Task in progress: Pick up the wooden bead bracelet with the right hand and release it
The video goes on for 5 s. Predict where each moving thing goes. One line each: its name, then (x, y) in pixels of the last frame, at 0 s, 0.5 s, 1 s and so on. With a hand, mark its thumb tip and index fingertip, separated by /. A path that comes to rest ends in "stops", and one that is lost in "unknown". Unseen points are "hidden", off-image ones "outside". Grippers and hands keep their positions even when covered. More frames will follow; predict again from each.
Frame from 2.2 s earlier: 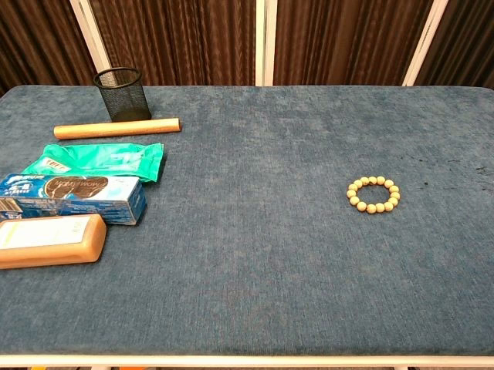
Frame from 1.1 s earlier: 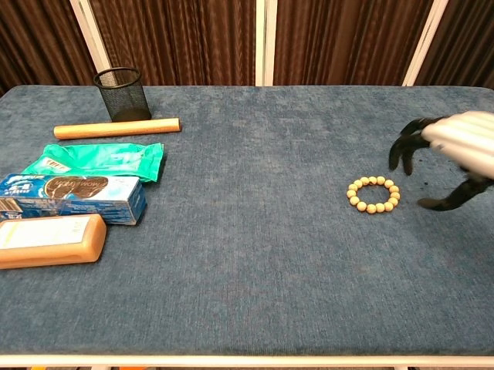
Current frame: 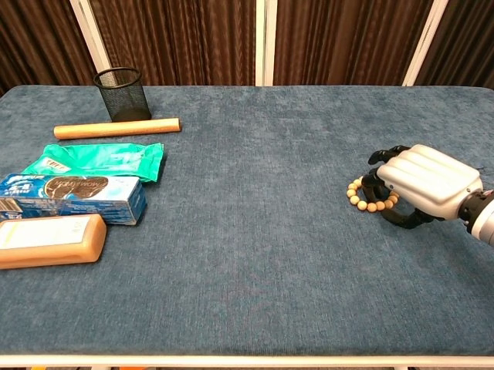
wooden bead bracelet: (373, 193) (370, 179) (369, 132) (365, 110) (356, 112) (347, 117) (340, 122) (334, 125) (328, 126) stops
right robot hand: (381, 211)/(371, 200) (380, 186)/(375, 176) (389, 126)/(383, 117) (389, 99)/(379, 101) (393, 68)/(358, 95) (372, 81)/(340, 99) (357, 103)/(330, 106) (348, 104)/(321, 109) (339, 102)/(312, 111) (342, 113)/(308, 113) (345, 119)/(310, 111)

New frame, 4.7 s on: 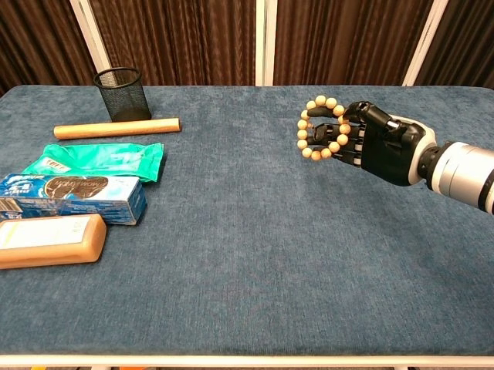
wooden bead bracelet: (323, 128) (327, 125) (326, 131) (329, 134) (337, 132) (341, 131) (343, 132) (343, 136) (343, 137) (338, 128) (337, 123)
right robot hand: (343, 116)/(308, 113) (347, 121)/(313, 109) (347, 105)/(320, 119) (348, 98)/(327, 124) (349, 101)/(335, 125) (352, 103)/(343, 125) (355, 105)/(350, 126) (353, 107)/(351, 129) (354, 107)/(352, 127) (355, 109)/(334, 118) (354, 104)/(325, 111)

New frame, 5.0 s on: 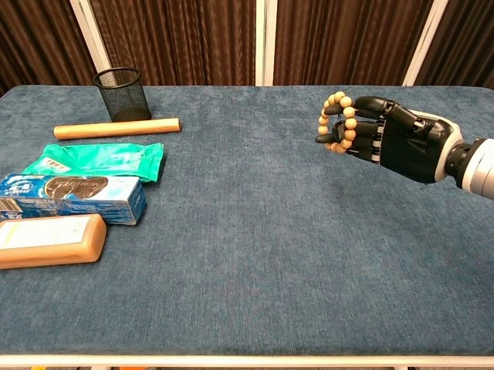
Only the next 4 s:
wooden bead bracelet: (337, 123) (344, 124) (347, 126) (346, 121) (347, 119) (348, 119) (358, 113) (354, 129) (325, 163)
right robot hand: (354, 104)/(325, 111) (356, 101)/(345, 118) (357, 103)/(355, 124) (362, 107)/(344, 116) (364, 111)/(339, 112) (366, 118)/(330, 109) (381, 115)/(333, 92) (364, 118)/(337, 116) (346, 186)/(337, 166)

